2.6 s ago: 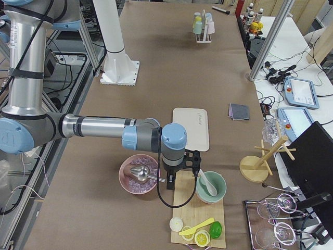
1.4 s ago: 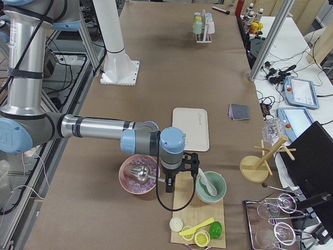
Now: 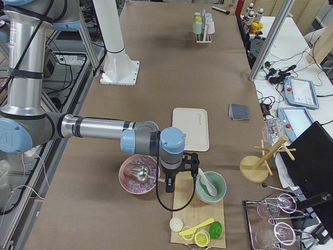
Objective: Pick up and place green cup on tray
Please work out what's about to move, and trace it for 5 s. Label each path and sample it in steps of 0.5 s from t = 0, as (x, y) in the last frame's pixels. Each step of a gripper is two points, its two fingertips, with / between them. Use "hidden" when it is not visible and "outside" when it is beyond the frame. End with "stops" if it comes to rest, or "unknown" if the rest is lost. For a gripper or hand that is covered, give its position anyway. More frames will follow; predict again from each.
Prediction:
robot's left gripper: outside/(194, 2) outside/(195, 1) outside (195, 5)/(191, 11) (195, 6)/(187, 12) (196, 11)/(187, 15) (197, 12)/(189, 13) (197, 18)/(191, 15) (194, 25)/(190, 21) (194, 28)/(190, 23) (195, 30)/(191, 24)
robot's right gripper: (171, 169)/(170, 189) (172, 169)/(171, 188) (172, 167)/(172, 187) (173, 167)/(172, 186) (177, 159)/(178, 178) (176, 159)/(178, 178) (177, 159)/(178, 178) (179, 156)/(181, 175) (187, 152)/(191, 169) (191, 152)/(197, 168) (201, 149)/(206, 164)

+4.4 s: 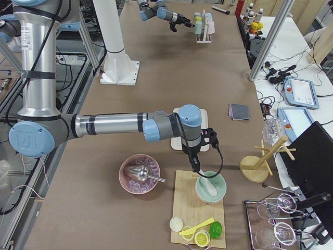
pale green cup: (198, 28) (198, 28) (198, 28) (198, 28) (198, 28) (198, 28) (198, 27) (199, 27) (200, 25) (200, 22) (200, 17)
cream rectangular tray: (190, 129) (190, 129) (190, 129) (190, 129) (190, 129) (190, 129) (190, 129) (190, 128) (192, 126) (194, 120) (196, 104)
robot's left gripper: (194, 27)/(190, 23) (195, 30)/(191, 25) (196, 31)/(193, 25) (199, 32)/(195, 26) (201, 31)/(197, 26) (201, 32)/(197, 27) (202, 32)/(198, 27) (202, 32)/(199, 28) (203, 30)/(200, 26) (204, 28)/(201, 24) (203, 24)/(200, 20)
robot's right gripper: (190, 154)/(195, 170) (200, 147)/(205, 163) (202, 155)/(205, 170) (204, 143)/(206, 158) (201, 143)/(202, 156) (200, 144)/(200, 155) (199, 148)/(199, 153) (198, 150)/(199, 151) (199, 148)/(199, 149) (205, 138)/(206, 139) (208, 123)/(208, 124)

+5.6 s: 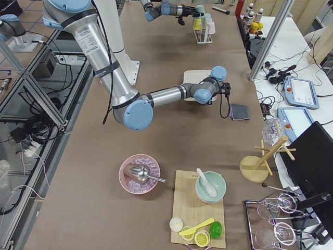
pale green cup: (200, 11) (200, 6) (198, 12) (195, 19) (193, 30) (191, 41) (190, 50) (191, 52) (192, 54) (193, 60) (192, 64)
cream rectangular tray: (200, 85) (197, 76) (194, 73) (190, 70) (189, 71) (187, 73) stops
robot's left gripper: (203, 17)/(200, 13) (203, 8)/(201, 8) (203, 8)/(201, 13) (200, 16)/(196, 24) (193, 31)/(187, 37) (193, 44)/(186, 48) (194, 52)/(187, 55) (195, 56)/(188, 58) (196, 62)/(189, 63) (196, 65)/(189, 67) (195, 68)/(188, 70)
robot's right gripper: (207, 103)/(207, 104) (204, 91)/(204, 91) (201, 85)/(201, 85) (197, 84)/(197, 84) (193, 86)/(193, 86) (192, 87)/(192, 88) (192, 86)/(192, 89) (194, 84)/(194, 93) (198, 93)/(197, 104) (202, 102)/(201, 113) (209, 109)/(209, 120)

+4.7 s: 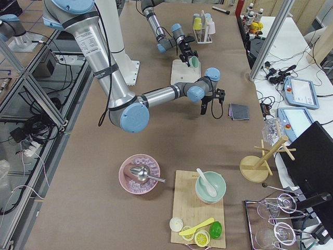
pale green cup: (193, 62) (191, 65) (189, 67) (188, 68) (187, 68) (186, 68) stops
robot's left gripper: (196, 66)/(189, 68) (194, 69)/(187, 71) (192, 71)/(185, 73) (192, 71)/(185, 73) (193, 69)/(184, 72) (193, 67)/(183, 70) (191, 62)/(181, 64) (191, 53)/(180, 55) (199, 43)/(188, 47) (215, 33)/(208, 41) (219, 11)/(214, 20)
robot's right gripper: (204, 105)/(203, 115) (209, 112)/(210, 123) (210, 128)/(211, 141) (196, 139)/(198, 154) (182, 159)/(184, 177) (178, 165)/(179, 184) (179, 165)/(180, 184) (180, 164)/(181, 183) (180, 163)/(182, 182) stops

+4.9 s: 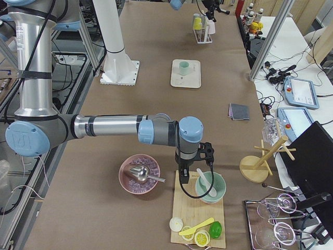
robot's left gripper: (219, 14)/(215, 23) (210, 2)/(209, 8) outside/(205, 3) (195, 1)/(196, 4) (188, 1)/(190, 4) outside/(189, 2) outside/(190, 3) (189, 1)/(190, 4) (189, 1)/(189, 4) outside/(188, 3) outside/(185, 1)

